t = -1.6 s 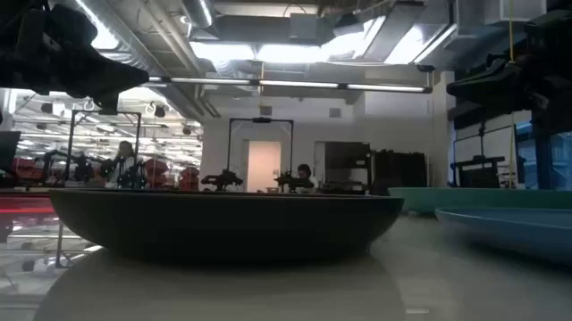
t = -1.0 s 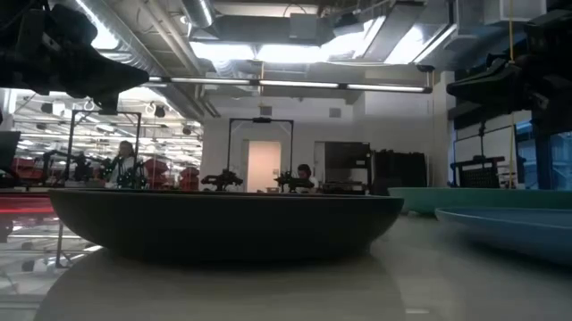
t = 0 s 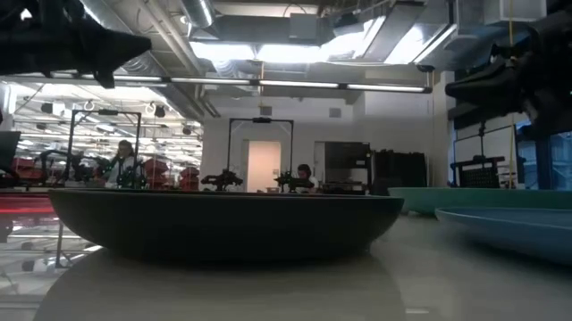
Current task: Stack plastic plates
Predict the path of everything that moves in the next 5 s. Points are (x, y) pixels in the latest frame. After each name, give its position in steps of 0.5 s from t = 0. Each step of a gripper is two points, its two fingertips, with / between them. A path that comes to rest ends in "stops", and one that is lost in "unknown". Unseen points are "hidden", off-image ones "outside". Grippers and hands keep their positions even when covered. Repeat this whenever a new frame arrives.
teal plate: (483, 202) (483, 202) (483, 202) (483, 202) (483, 202) (483, 202) (475, 201) (440, 190) (451, 136) (506, 78) (539, 104)
robot's left gripper: (151, 42)/(151, 42) (151, 19)/(151, 18) outside outside outside outside outside stops
robot's right gripper: (453, 82)/(452, 80) (460, 74)/(458, 74) (450, 69)/(449, 70) (413, 66)/(413, 67) (417, 101)/(415, 114) (453, 181)/(448, 182) (450, 192)/(449, 191) (445, 173)/(444, 173) (485, 65)/(485, 65) outside outside

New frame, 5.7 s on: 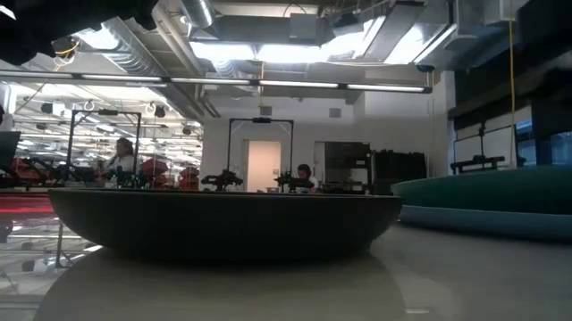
teal plate: (509, 193) (496, 199) stops
dark grey plate: (226, 225) (226, 225) (226, 225) (226, 225) (226, 225) (287, 230) (346, 189) (401, 136) (467, 88) (500, 162) hidden
robot's right gripper: outside outside (439, 80)/(429, 80) (332, 120)/(335, 129) (303, 177)/(310, 184) (308, 194)/(310, 195) (306, 188)/(306, 188) (334, 100)/(334, 100) (429, 66)/(429, 66) (482, 125)/(482, 125) (492, 144)/(492, 143)

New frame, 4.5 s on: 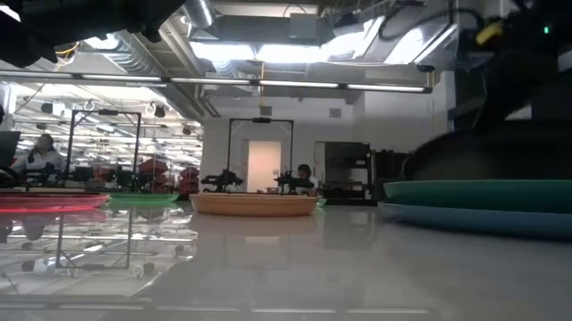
orange plate: (255, 204) (255, 204) (255, 204) (255, 204) (255, 204) (256, 204) (286, 169) (357, 128) (431, 108) hidden hidden
robot's left gripper: outside outside (247, 38)/(247, 38) (237, 110)/(237, 110) (221, 101)/(221, 100) (221, 102)/(220, 101) (220, 103)/(220, 102) (219, 104)/(219, 104) (219, 104)/(219, 103) (219, 103)/(219, 103) (248, 92)/(248, 90)
robot's right gripper: (482, 125)/(482, 125) (492, 144)/(492, 143) (418, 90)/(416, 95) (348, 98)/(345, 98) (282, 165)/(281, 165) (276, 194)/(275, 192) (280, 180)/(280, 180) (363, 79)/(363, 79) (511, 66)/(511, 66) (545, 127)/(541, 128) (458, 93)/(443, 96)

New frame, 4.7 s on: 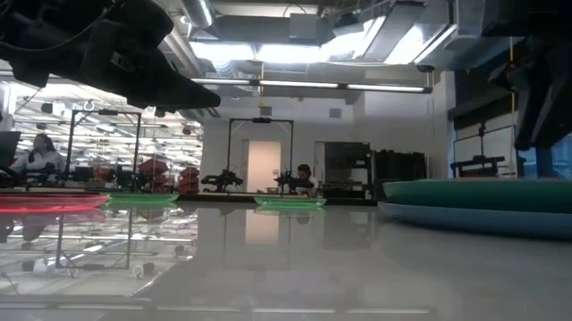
translucent green plate: (290, 202) (290, 202) (290, 202) (290, 202) (291, 196) (314, 182) (323, 171) (323, 158) (389, 136) (490, 153) (500, 160)
robot's left gripper: (220, 102)/(220, 102) (261, 100)/(265, 99) (263, 185)/(262, 190) (269, 204)/(267, 209) (273, 195)/(273, 195) (292, 176)/(292, 176) (297, 165)/(297, 165) (297, 159)/(294, 162) (254, 114)/(243, 120) (244, 136)/(233, 142) (249, 131)/(238, 137)
robot's right gripper: (541, 131)/(526, 134) (439, 83)/(427, 87) (411, 72)/(409, 70) (383, 99)/(387, 95) (368, 133)/(371, 124) (348, 130)/(344, 122) (352, 156)/(346, 151) (350, 148)/(350, 148) (401, 95)/(401, 95) (520, 110)/(519, 110) (535, 129)/(527, 132)

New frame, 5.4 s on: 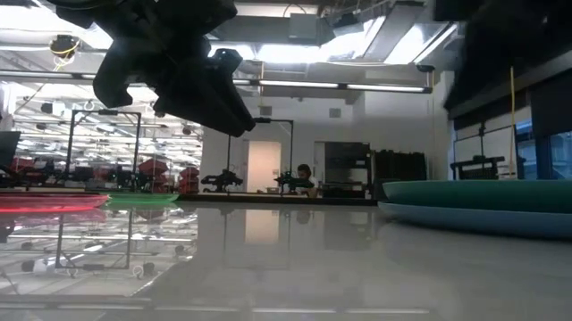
translucent green plate: hidden hidden hidden hidden hidden hidden hidden hidden hidden (491, 118) (507, 152)
robot's right gripper: (450, 97)/(450, 97) (428, 140)/(436, 136) (420, 174)/(430, 171) (429, 185)/(439, 183) (430, 203)/(439, 199) (428, 206)/(435, 202) (432, 201)/(432, 200) (423, 161)/(423, 161) (463, 128)/(463, 128) (532, 47)/(532, 47) (524, 104)/(523, 105)

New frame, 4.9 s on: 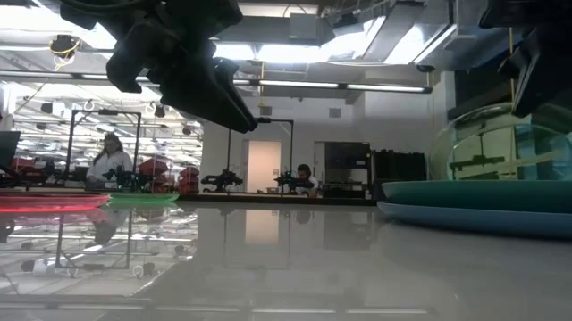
translucent pink plate: (41, 203) (41, 203) (41, 203) (42, 203) (66, 201) (124, 195) (185, 188) (234, 182) (235, 182) (236, 181) (240, 177)
robot's left gripper: (254, 127)/(248, 129) (202, 110)/(195, 108) (88, 169)/(85, 170) (52, 207)/(50, 211) (52, 211)/(52, 211) (128, 173)/(128, 173) (173, 164)/(172, 164) (182, 181)/(182, 181) (183, 181)/(183, 181) (184, 179)/(184, 179) (193, 170)/(192, 170)
robot's right gripper: (530, 100)/(530, 101) (525, 117)/(514, 123) (505, 111)/(495, 117) (499, 108)/(490, 114) (494, 107)/(486, 113) (475, 90)/(465, 98) (425, 50)/(401, 62) (328, 130)/(316, 123) (302, 154)/(297, 145) (296, 149)/(290, 141) (299, 155)/(295, 150)

